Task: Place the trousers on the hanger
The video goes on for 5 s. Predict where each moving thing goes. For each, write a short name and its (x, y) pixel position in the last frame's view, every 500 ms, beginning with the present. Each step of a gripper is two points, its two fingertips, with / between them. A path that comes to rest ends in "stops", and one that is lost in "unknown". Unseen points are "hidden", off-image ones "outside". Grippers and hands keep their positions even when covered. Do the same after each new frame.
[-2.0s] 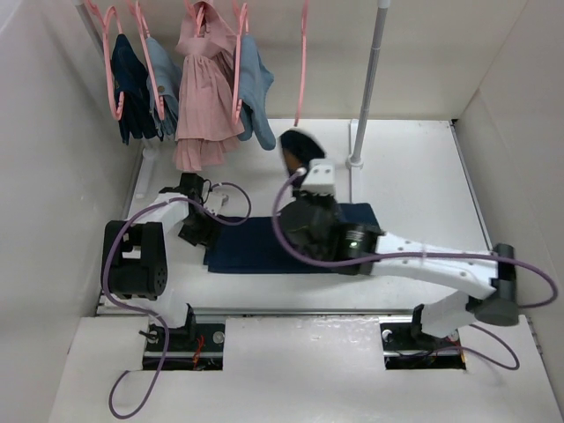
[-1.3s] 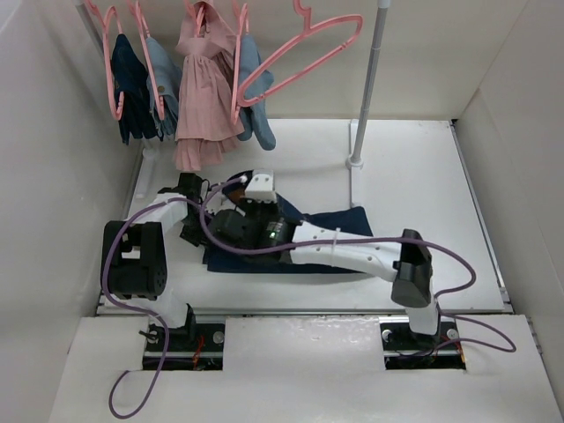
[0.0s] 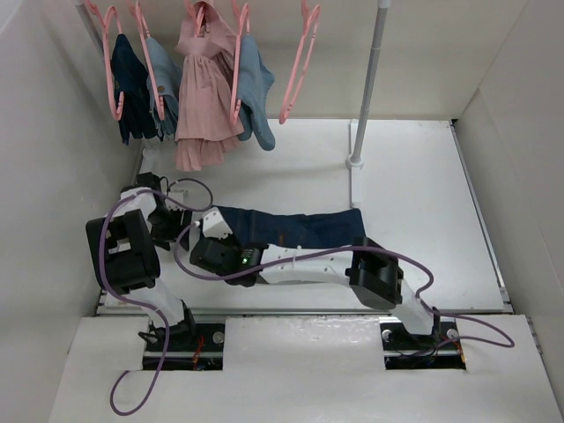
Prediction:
robot's left gripper: (171, 248)/(188, 249) (171, 235)/(195, 236) (196, 230)/(217, 235) (204, 234)/(224, 239) (210, 241)/(212, 241) (198, 236)/(211, 241) (197, 214)/(212, 216) (210, 221)/(211, 221) (209, 215)/(210, 216) stops
robot's right gripper: (226, 249)/(232, 245) (209, 281)/(233, 258) (328, 230)/(355, 236) (344, 223)/(368, 230) (354, 221)/(354, 221) (355, 214)/(371, 225) (362, 229)/(381, 242) (364, 270)/(364, 270) (358, 235)/(379, 252) (341, 209)/(363, 211) (344, 220)/(355, 219)

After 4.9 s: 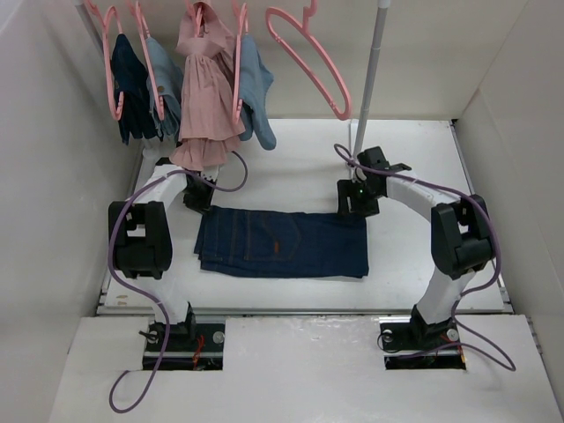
pink plastic hanger: (309, 58) (309, 58) (309, 58) (309, 58) (309, 58) (309, 58) (309, 58) (304, 51) (297, 52) (289, 55) (296, 103)
robot's left gripper: (208, 214)/(209, 214) (206, 216)/(207, 217) (204, 224)/(205, 225) (202, 230)/(204, 231) (204, 227)/(205, 227) (194, 218)/(212, 224) (172, 230)/(189, 241) (171, 218)/(190, 231) (173, 213)/(193, 227) (175, 211)/(195, 224) (175, 194)/(196, 204)
robot's right gripper: (338, 218)/(356, 218) (352, 220)/(352, 220) (357, 212)/(372, 217) (357, 217)/(357, 217) (364, 209)/(364, 209) (371, 183)/(395, 193) (384, 100)/(419, 96) (313, 78)/(344, 72) (308, 73)/(313, 71) (303, 67)/(304, 67) (310, 77)/(311, 77)

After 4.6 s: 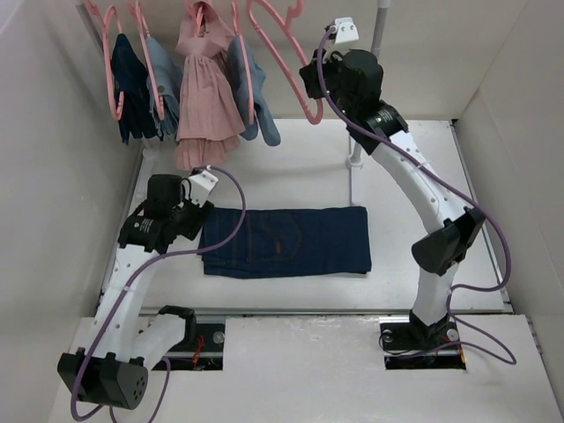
dark blue denim trousers: (285, 242) (285, 242) (285, 242) (285, 242) (285, 242) (285, 242) (285, 242) (285, 242) (285, 242) (285, 242) (267, 242)
pink plastic hanger: (286, 56) (299, 117) (312, 178) (314, 218) (307, 222) (306, 222) (303, 224) (298, 224) (294, 224) (293, 225) (290, 226)
robot's left gripper: (176, 211)/(194, 223) (179, 192)/(201, 204) (224, 179)/(239, 194) (266, 194)/(283, 207) (283, 193)/(304, 198) (285, 197)/(293, 198) (282, 198)/(285, 198) (266, 203)/(269, 203) (259, 205)/(262, 205) stops
robot's right gripper: (302, 69)/(303, 68) (314, 85)/(315, 85) (320, 184)/(321, 184) (311, 246)/(312, 246) (302, 248)/(303, 248) (300, 249)/(301, 249) (293, 252)/(302, 251) (290, 244)/(319, 237) (339, 234)/(366, 242) (348, 241)/(373, 251) (327, 227)/(327, 227)

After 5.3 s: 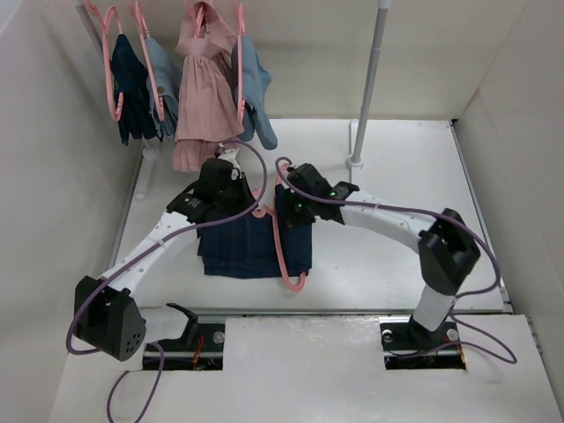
dark blue denim trousers: (258, 239) (257, 240) (257, 240) (256, 240) (256, 239) (256, 239) (256, 239) (266, 237) (269, 236) (269, 236) (271, 221)
pink plastic hanger: (287, 226) (286, 226) (285, 224) (287, 224) (288, 223) (288, 222) (288, 220) (304, 214) (310, 215) (317, 216) (325, 208)
robot's left gripper: (254, 204)/(256, 204) (254, 206)/(257, 205) (256, 200)/(259, 200) (262, 199)/(265, 199) (265, 195)/(268, 194) (265, 195)/(268, 195) (264, 196)/(270, 196) (253, 213)/(273, 219) (270, 229)/(288, 235) (288, 232)/(290, 233) (279, 184)/(281, 185)
robot's right gripper: (284, 224)/(284, 224) (276, 235)/(280, 235) (274, 230)/(290, 229) (291, 229)/(291, 229) (274, 249)/(274, 249) (293, 217)/(307, 220) (275, 233)/(280, 234) (297, 218)/(299, 220) (300, 224)/(302, 225) (304, 222)/(306, 223) (329, 213)/(330, 214)

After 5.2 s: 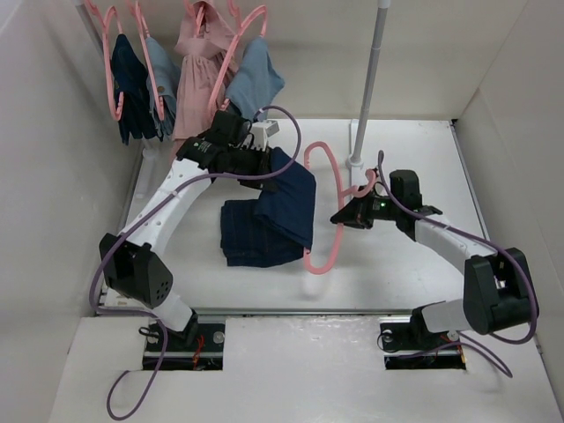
dark blue denim trousers: (271, 214) (268, 218) (265, 222) (293, 208) (308, 192) (308, 179) (317, 163) (298, 166) (288, 97) (302, 94) (298, 96)
pink plastic hanger: (328, 204) (317, 215) (307, 226) (325, 196) (333, 173) (335, 158) (329, 140) (311, 134) (301, 70) (303, 60) (303, 59)
robot's left gripper: (275, 188)/(277, 188) (277, 190)/(279, 191) (274, 187)/(276, 188) (246, 218)/(260, 225) (267, 189)/(285, 216) (331, 183)/(349, 205) (330, 191)/(334, 193) (322, 169)/(325, 168) (325, 92)/(326, 90) (326, 79)/(328, 76) (323, 79)/(324, 77)
robot's right gripper: (331, 220)/(332, 221) (323, 233)/(324, 233) (310, 238)/(311, 238) (328, 212)/(329, 212) (337, 179)/(338, 180) (328, 168)/(330, 169) (318, 157)/(319, 158) (307, 130)/(325, 141) (344, 144)/(359, 152) (344, 151)/(361, 159) (347, 152)/(365, 160)

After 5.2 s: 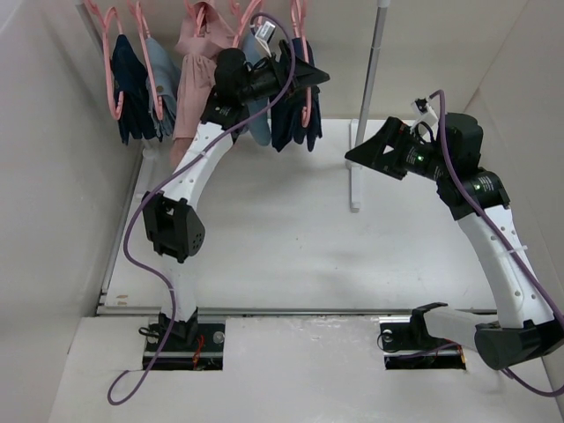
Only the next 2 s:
robot's left gripper: (318, 88)/(328, 75) (294, 88)/(316, 84) (251, 89)/(293, 97) (185, 192)/(226, 204) (177, 224)/(215, 225)
robot's right gripper: (347, 153)/(365, 161) (346, 155)/(364, 163) (342, 162)/(361, 168) (362, 188)/(390, 195) (400, 193)/(429, 201)

